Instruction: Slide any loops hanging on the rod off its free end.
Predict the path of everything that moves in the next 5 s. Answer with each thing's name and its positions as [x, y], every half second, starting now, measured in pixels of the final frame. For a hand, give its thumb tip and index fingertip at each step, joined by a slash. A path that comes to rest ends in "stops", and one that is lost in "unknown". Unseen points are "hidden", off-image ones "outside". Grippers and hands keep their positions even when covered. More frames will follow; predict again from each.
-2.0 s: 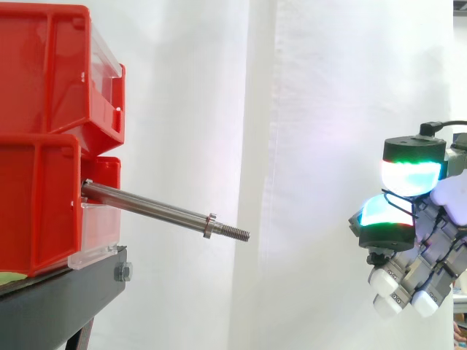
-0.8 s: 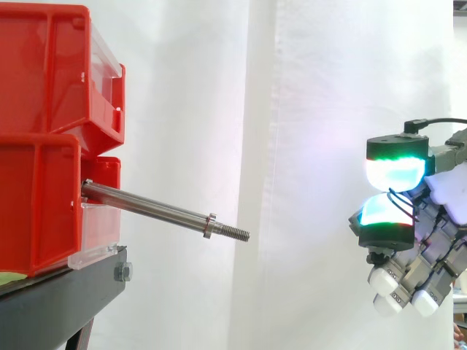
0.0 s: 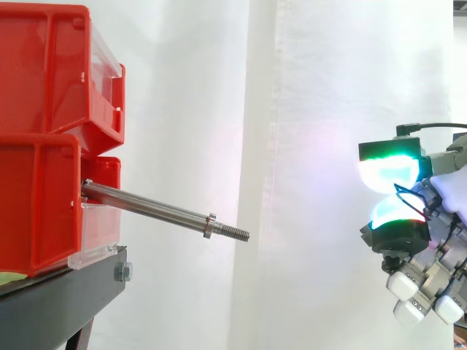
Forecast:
black star-shaped loop: [414, 201] [418, 207] [425, 212] [425, 217] [422, 218] [418, 219] [414, 218] [416, 218] [412, 185] stops
five-fingered robot hand: [382, 187]/[391, 201] [385, 184]/[396, 207] [408, 186]/[403, 213] [417, 201]/[403, 216] [415, 204]/[402, 217] [407, 203]/[401, 217] [394, 201]/[401, 216] [399, 199]/[400, 214] [412, 172]/[395, 183] [421, 175]/[394, 181] [425, 184]/[393, 185]

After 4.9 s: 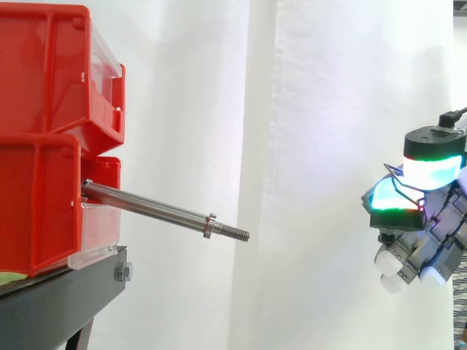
black star-shaped loop: [409, 183] [412, 188] [411, 189] [410, 188] [414, 193] [420, 199] [423, 200] [422, 201] [421, 201] [425, 204] [430, 205]
five-fingered robot hand: [424, 182]/[392, 184] [431, 190]/[396, 189] [410, 174]/[395, 189] [397, 164]/[394, 188] [398, 171]/[397, 189] [405, 177]/[401, 192] [413, 180]/[403, 193] [412, 180]/[405, 194] [405, 181]/[406, 195] [413, 184]/[409, 198] [427, 189]/[415, 202]

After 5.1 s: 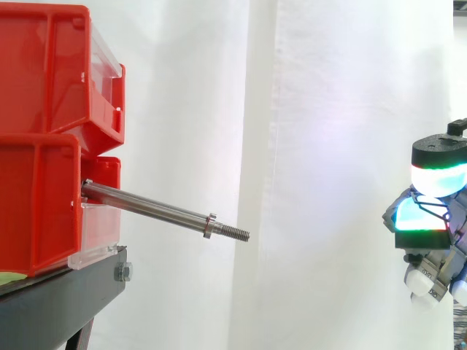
black star-shaped loop: [431, 206] [431, 206] [436, 208] [436, 207] [429, 203] [422, 200] [414, 185] [403, 165] stops
five-fingered robot hand: [431, 190]/[416, 203] [406, 179]/[417, 202] [416, 189]/[418, 203] [425, 190]/[419, 203] [430, 191]/[419, 203] [420, 187]/[418, 201] [415, 175]/[408, 190] [399, 156]/[392, 172] [408, 156]/[389, 168] stops

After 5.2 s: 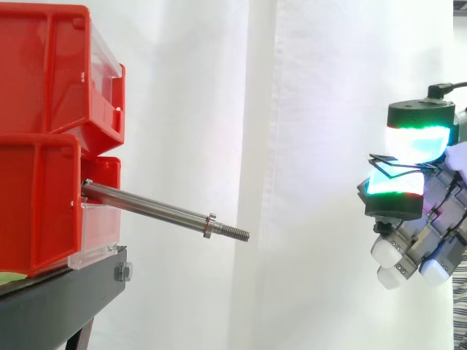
black star-shaped loop: [404, 165] [403, 164] [402, 161] [403, 160] [404, 160] [405, 160] [408, 151] [414, 136] [420, 121] [428, 117] [431, 117]
five-fingered robot hand: [408, 156]/[390, 168] [404, 155]/[390, 167] [386, 151]/[390, 167] [388, 151]/[392, 167] [390, 149]/[394, 166] [392, 148]/[397, 164] [401, 140]/[400, 156] [415, 126]/[403, 142] [429, 113]/[406, 128] [442, 110]/[410, 116] [443, 110]/[410, 113]

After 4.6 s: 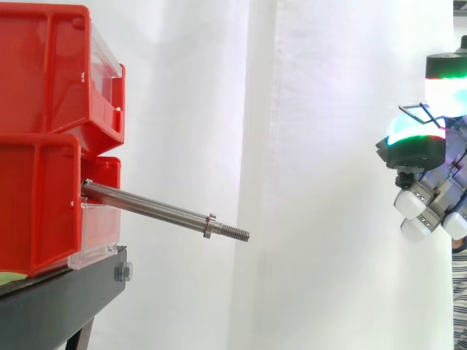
black star-shaped loop: [431, 118] [431, 117] [430, 116] [432, 113] [435, 114] [432, 111] [435, 112] [442, 133] [415, 154] [393, 131] [385, 118]
five-fingered robot hand: [445, 111]/[411, 114] [443, 109]/[410, 113] [436, 104]/[410, 113] [425, 97]/[410, 113] [419, 96]/[410, 113] [415, 98]/[409, 112] [419, 102]/[414, 113] [427, 121]/[422, 132] [406, 140]/[396, 152] [387, 114]/[373, 131] [380, 99]/[365, 119]

